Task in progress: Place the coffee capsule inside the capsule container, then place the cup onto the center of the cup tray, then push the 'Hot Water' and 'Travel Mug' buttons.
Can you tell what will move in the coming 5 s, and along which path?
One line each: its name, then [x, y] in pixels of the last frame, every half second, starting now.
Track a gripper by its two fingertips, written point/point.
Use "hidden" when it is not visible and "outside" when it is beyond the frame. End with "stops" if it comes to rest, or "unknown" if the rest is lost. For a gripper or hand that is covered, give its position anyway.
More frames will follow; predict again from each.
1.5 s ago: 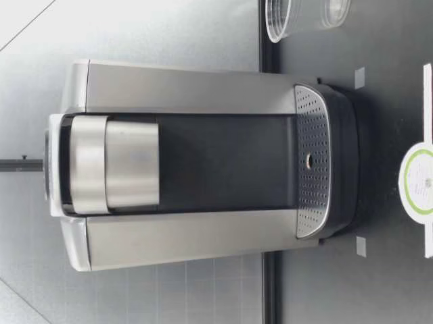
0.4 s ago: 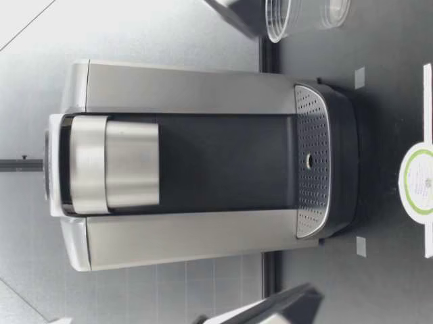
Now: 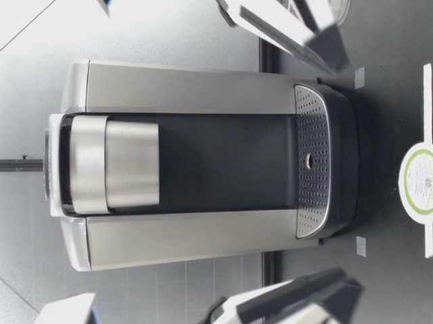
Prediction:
white coffee capsule with green-ringed label: [425, 183] [425, 183] [425, 183] [425, 183] [425, 183] [420, 186] [403, 193] [395, 192] [393, 191] [392, 188] [389, 184]
silver coffee machine lid: [76, 165] [76, 165] [76, 165] [76, 165] [76, 165] [76, 165] [76, 165] [76, 165] [71, 165] [49, 164] [26, 163]
robot's left gripper: [328, 274]/[344, 290] [364, 232]/[427, 268] [366, 199]/outside [387, 188]/outside [386, 174]/outside [394, 176]/outside [350, 187]/[390, 204] [344, 186]/[383, 203] [343, 186]/[382, 202] [340, 182]/[378, 198] [338, 181]/[376, 196]
robot's right gripper: [323, 61]/[322, 62] [355, 94]/[355, 94] [378, 109]/[377, 109] [395, 121]/[394, 121] [403, 130]/[402, 130] [384, 126]/[384, 127] [161, 119]/[161, 118] [99, 131]/[99, 131] [66, 139]/[66, 139] outside outside

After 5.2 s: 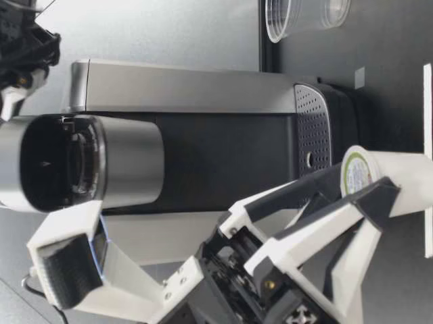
white coffee capsule with green-ringed label: [388, 182] [248, 178] [108, 174] [30, 170] [45, 166] [59, 162] [67, 161] [72, 162] stops
robot's left gripper: [334, 177]/[372, 192] [236, 161]/[260, 177] [47, 166]/[73, 182] outside/[18, 177] [2, 160]/[39, 166] [36, 158]/[73, 164] [30, 155]/[83, 164] [18, 160]/[73, 166] [16, 174]/[66, 180] [72, 224]/[86, 242] [105, 245]/[111, 274]
robot's right gripper: [8, 122]/[8, 122] outside outside outside outside outside outside outside outside [19, 75]/[20, 75] [33, 116]/[33, 116]

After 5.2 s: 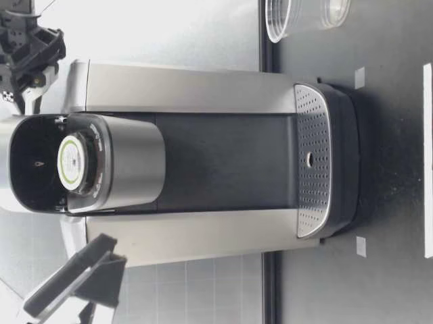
white coffee capsule with green-ringed label: [75, 163] [90, 163] hidden hidden hidden hidden hidden hidden hidden hidden hidden
clear plastic cup: [306, 9] [306, 9] [306, 9] [306, 9] [306, 9] [306, 9] [306, 9] [306, 9] [306, 9] [306, 7] [288, 16]
silver coffee machine lid: [12, 163] [30, 164] [46, 164] [62, 164] [75, 164] stops
robot's left gripper: [107, 245]/[113, 274] [107, 244]/[112, 270] [107, 244]/[112, 270] [109, 243]/[115, 269] [117, 245]/[124, 271] [134, 251]/[141, 278] [141, 249]/[150, 276] [161, 248]/[174, 272] [165, 249]/[180, 273] [165, 249]/[180, 273] [170, 252]/[186, 276]
robot's right gripper: [29, 120]/[29, 120] [2, 120]/[3, 120] [10, 120]/[11, 119] [30, 120]/[31, 120] [25, 99]/[26, 99] outside outside outside outside outside outside

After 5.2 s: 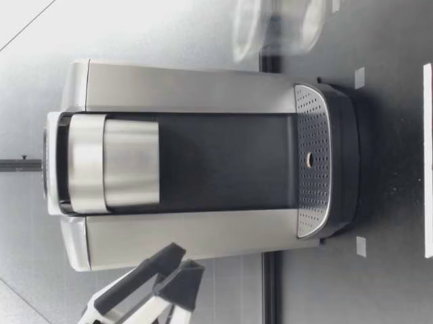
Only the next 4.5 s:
clear plastic cup: [277, 23] [252, 91] [265, 134] [275, 145] [272, 150] [277, 151] stops
robot's left gripper: [174, 253]/[190, 278] [172, 253]/[189, 278] [176, 254]/[193, 279] [177, 256]/[194, 282] [178, 257]/[196, 283] [178, 258]/[195, 284] [178, 259]/[193, 284] [159, 266]/[162, 288] [88, 283]/[73, 313] [76, 289]/[57, 322]
robot's right gripper: outside [222, 55]/[225, 53] [234, 92]/[236, 89] [242, 103]/[245, 101] [236, 111]/[240, 106] [222, 123]/[243, 100] [203, 85]/[225, 64] [166, 38]/[177, 38] [85, 4]/[99, 25] outside/[65, 19]

